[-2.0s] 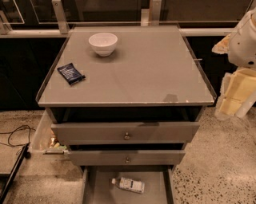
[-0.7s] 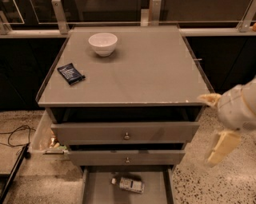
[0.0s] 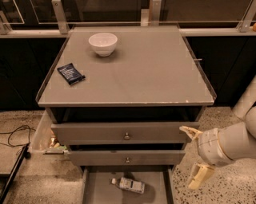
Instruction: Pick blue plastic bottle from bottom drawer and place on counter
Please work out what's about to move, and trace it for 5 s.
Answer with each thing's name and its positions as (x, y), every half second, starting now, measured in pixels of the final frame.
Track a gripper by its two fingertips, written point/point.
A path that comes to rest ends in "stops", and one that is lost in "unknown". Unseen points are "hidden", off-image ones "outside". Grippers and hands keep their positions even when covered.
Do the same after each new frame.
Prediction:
robot gripper: (180, 127)/(191, 188) (179, 131)/(189, 191) (178, 140)/(185, 195) (176, 148)/(181, 198) (171, 155)/(176, 202) (167, 158)/(171, 202) (163, 162)/(166, 202) (156, 168)/(160, 202) (152, 168)/(155, 202) (147, 169)/(150, 202) (144, 170)/(146, 202)

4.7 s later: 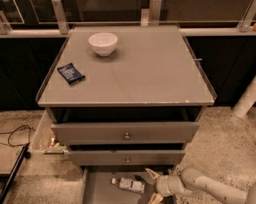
clear plastic tea bottle: (129, 185) (129, 185) (129, 185) (129, 185) (129, 185) (129, 185) (128, 184) (128, 185) (128, 185) (129, 186) (134, 185)
robot gripper: (146, 169)/(148, 202) (143, 170)/(144, 202) (142, 170)/(141, 202) (141, 170)/(138, 202) (138, 170)/(136, 202) (137, 172)/(134, 202) (134, 178)/(132, 195) (134, 178)/(132, 193) (135, 179)/(133, 194) (136, 179)/(134, 194) (142, 178)/(140, 193)

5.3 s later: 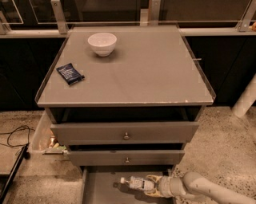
clear plastic tea bottle: (138, 184) (150, 177) (162, 168) (165, 163) (167, 159) (168, 151) (167, 137) (171, 115) (167, 98) (159, 84) (151, 69)
robot gripper: (146, 177)/(144, 193) (158, 169)/(156, 187) (171, 161)/(169, 180) (174, 155)/(172, 175) (176, 149)/(175, 170) (177, 140)/(177, 162) (175, 124)/(178, 148) (179, 101)/(182, 128) (175, 84)/(179, 111) (168, 70)/(172, 96) (160, 56)/(166, 82)

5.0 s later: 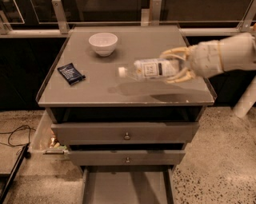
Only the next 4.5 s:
clear plastic tea bottle: (151, 69) (141, 57) (142, 55) (145, 56) (149, 57) (149, 59) (146, 61) (145, 64) stops
robot gripper: (160, 56)/(166, 82) (150, 44)/(155, 68) (152, 43)/(153, 66) (155, 46)/(152, 67) (159, 49)/(154, 69) (159, 50)/(153, 70) (157, 52)/(151, 71) (155, 55)/(150, 74) (156, 57)/(150, 76) (156, 57)/(150, 76)

